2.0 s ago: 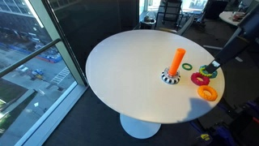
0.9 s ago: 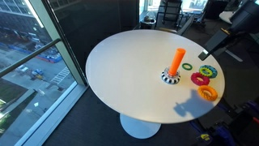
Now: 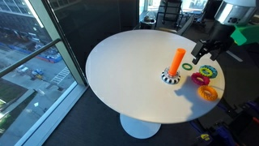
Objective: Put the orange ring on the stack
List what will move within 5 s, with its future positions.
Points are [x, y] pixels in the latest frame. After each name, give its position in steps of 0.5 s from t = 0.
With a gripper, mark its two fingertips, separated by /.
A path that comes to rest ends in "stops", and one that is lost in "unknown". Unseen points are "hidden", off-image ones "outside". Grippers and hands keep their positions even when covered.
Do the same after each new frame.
gripper: [212, 60]/[195, 64] [213, 63]/[196, 67] [218, 70]/[201, 75] [214, 77]/[198, 81] [211, 80]/[196, 83] [214, 83]/[198, 86] [216, 87]/[200, 90] [214, 90]/[199, 91] [214, 90]/[198, 91] [212, 90]/[198, 91] [210, 90]/[199, 91]

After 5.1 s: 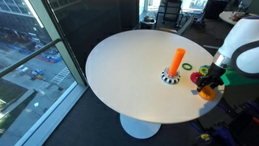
orange ring: [207, 92] [207, 89] [207, 82] [204, 70] [197, 54] [188, 42] [180, 41] [179, 44] [181, 46] [183, 48] [185, 51]
gripper: [209, 90]/[199, 91] [209, 87]/[198, 88] [210, 81]/[199, 83] [207, 69]/[196, 70] [200, 53]/[189, 54] [191, 39]/[180, 40] [182, 40]/[171, 40] [183, 42]/[172, 43] [187, 43]/[176, 44] [187, 46]/[175, 48] [188, 49]/[176, 51]

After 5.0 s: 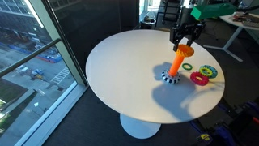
gripper: [188, 49]/[176, 51] [190, 47]/[174, 51] [190, 47]/[174, 51] [189, 47]/[173, 50] [183, 46]/[167, 49] [179, 45]/[163, 47] [179, 47]/[163, 49] [180, 45]/[164, 47] [185, 45]/[168, 47] [189, 47]/[172, 50] [189, 50]/[173, 54]

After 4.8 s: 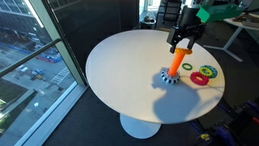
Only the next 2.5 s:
orange ring: [183, 51] [183, 52] [183, 53] [178, 62] [174, 71] [174, 71]
gripper: [189, 49]/[173, 53] [190, 52]/[174, 56] [190, 54]/[174, 58] [189, 51]/[174, 55] [190, 48]/[174, 52] [193, 44]/[177, 49]

